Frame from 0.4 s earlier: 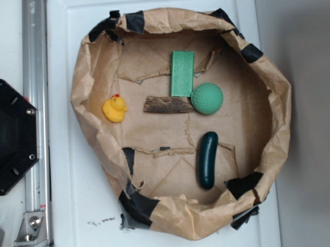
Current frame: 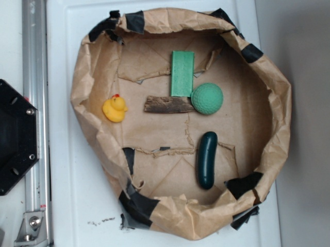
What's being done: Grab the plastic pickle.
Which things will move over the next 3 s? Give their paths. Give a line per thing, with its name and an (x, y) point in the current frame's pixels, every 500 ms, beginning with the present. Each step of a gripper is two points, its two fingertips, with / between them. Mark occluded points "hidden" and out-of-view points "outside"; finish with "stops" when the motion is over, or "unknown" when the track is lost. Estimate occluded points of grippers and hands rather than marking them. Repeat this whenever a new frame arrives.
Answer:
dark green plastic pickle: (207, 160) (207, 160) (207, 160) (207, 160) (206, 160) (201, 162) (202, 124)
black robot gripper: outside outside outside (219, 170)/(176, 140) (219, 168)/(195, 153) (213, 171)/(192, 154) (213, 136)/(195, 111)

